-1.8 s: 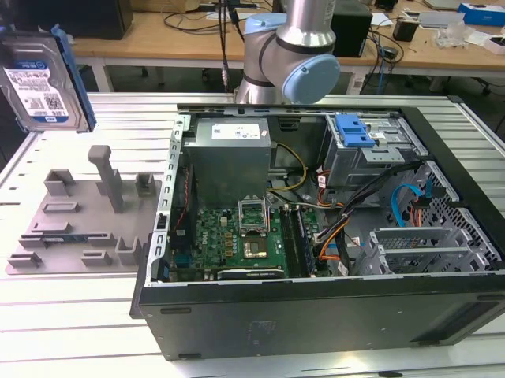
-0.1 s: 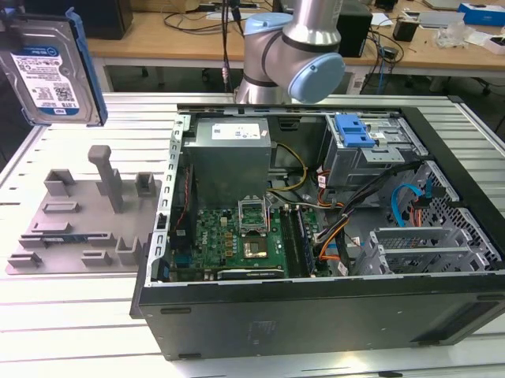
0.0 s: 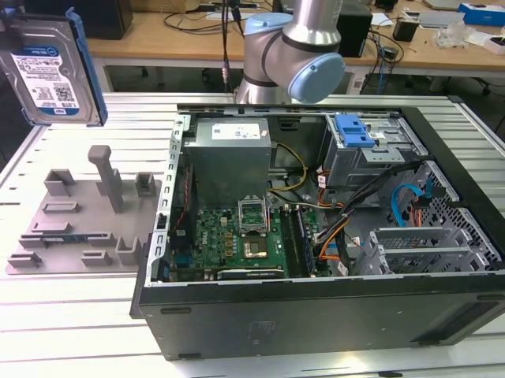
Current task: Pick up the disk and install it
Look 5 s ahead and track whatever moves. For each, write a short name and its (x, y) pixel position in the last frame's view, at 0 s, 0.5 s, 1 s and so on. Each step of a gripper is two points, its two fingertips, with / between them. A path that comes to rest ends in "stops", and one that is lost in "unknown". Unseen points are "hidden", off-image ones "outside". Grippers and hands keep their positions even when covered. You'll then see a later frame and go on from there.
hard disk in blue caddy: (54, 71) (68, 74) (84, 77) (99, 80) (119, 83) (139, 87) (157, 91) (174, 94) (199, 101) (223, 107) (244, 112)
gripper: (33, 44)/(25, 53) (52, 46)/(44, 56) (70, 49)/(63, 58) (87, 50)/(81, 60) (110, 53)/(104, 63) (131, 57)/(127, 68) (148, 60)/(144, 71) (166, 64)/(163, 75) (187, 69)/(185, 80) (209, 74)/(209, 86) (230, 78)/(230, 91)

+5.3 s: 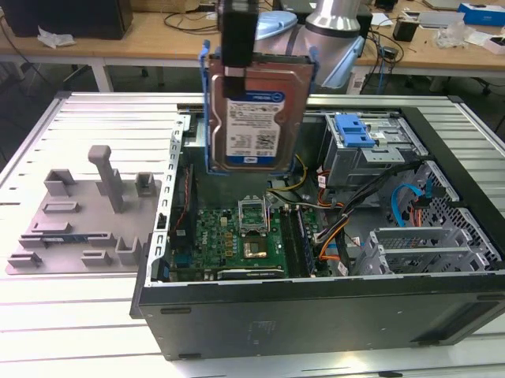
hard disk in blue caddy: (256, 115) (287, 123) (311, 130) (321, 133) (332, 136) (343, 139) (348, 141) (350, 142) (352, 144) stops
gripper: (242, 81)/(243, 94) (265, 86)/(268, 100) (299, 94)/(304, 108) (322, 99)/(328, 113) (328, 101)/(335, 116) (329, 102)/(336, 117) (330, 103)/(337, 118) (332, 104)/(339, 119) stops

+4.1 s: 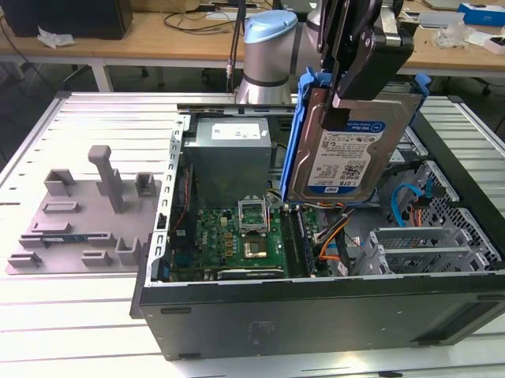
hard disk in blue caddy: (352, 144) (353, 145) (353, 145) (354, 146) (355, 146) (357, 148) (359, 149) (361, 151) (371, 153) (385, 155) (399, 158)
gripper: (334, 106)/(340, 121) (334, 106)/(341, 121) (334, 106)/(341, 122) (334, 106)/(341, 121) (336, 107)/(343, 123) (337, 107)/(344, 124) (339, 109)/(347, 126) (342, 110)/(349, 127) (350, 112)/(357, 129) (365, 115)/(374, 132) (380, 118)/(389, 136)

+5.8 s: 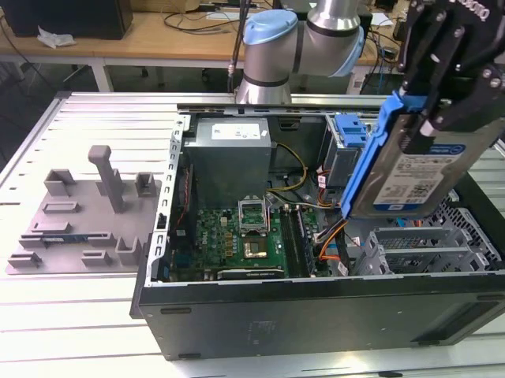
hard disk in blue caddy: (421, 161) (442, 165) (454, 167) (460, 168) (462, 168) (464, 170) (466, 172) (466, 173) (466, 174) stops
gripper: (406, 123)/(417, 141) (425, 126)/(437, 145) (445, 129)/(458, 147) (447, 129)/(461, 148) (449, 129)/(463, 148) (451, 131)/(465, 150) (453, 134)/(466, 152) (453, 134)/(466, 153) (453, 135)/(466, 154) (453, 137)/(466, 156) (453, 140)/(466, 159)

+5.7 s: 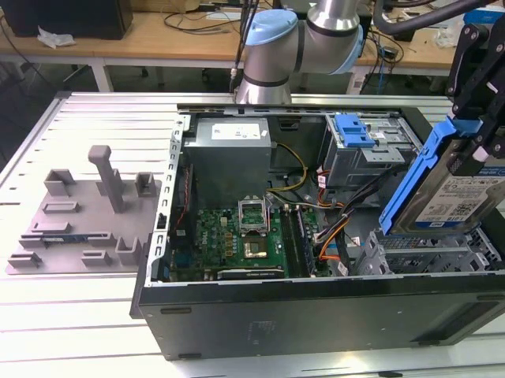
hard disk in blue caddy: (464, 181) (464, 183) (463, 184) (463, 186) (462, 187) (462, 188) (461, 189) (461, 191) (459, 193) (458, 196) (456, 198)
gripper: (451, 143)/(464, 161) (451, 144)/(464, 163) (451, 146)/(463, 165) (450, 147)/(463, 166) (449, 148)/(462, 167) (449, 149)/(462, 168) (448, 151)/(461, 170) (449, 153)/(462, 172) (448, 155)/(460, 174) (446, 158)/(459, 177) (444, 161)/(456, 180)

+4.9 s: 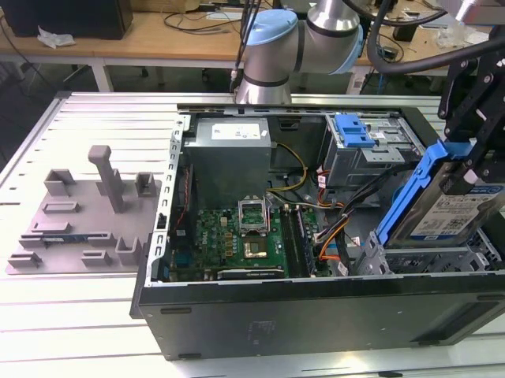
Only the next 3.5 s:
hard disk in blue caddy: (456, 198) (455, 200) (452, 204) (450, 207) (448, 210) (445, 213) (442, 217) (439, 221)
gripper: (445, 161)/(457, 180) (443, 164)/(455, 183) (440, 168)/(452, 187) (438, 171)/(449, 190) (436, 175)/(447, 194) (433, 179)/(444, 198) (430, 183)/(441, 202) (427, 188)/(438, 206)

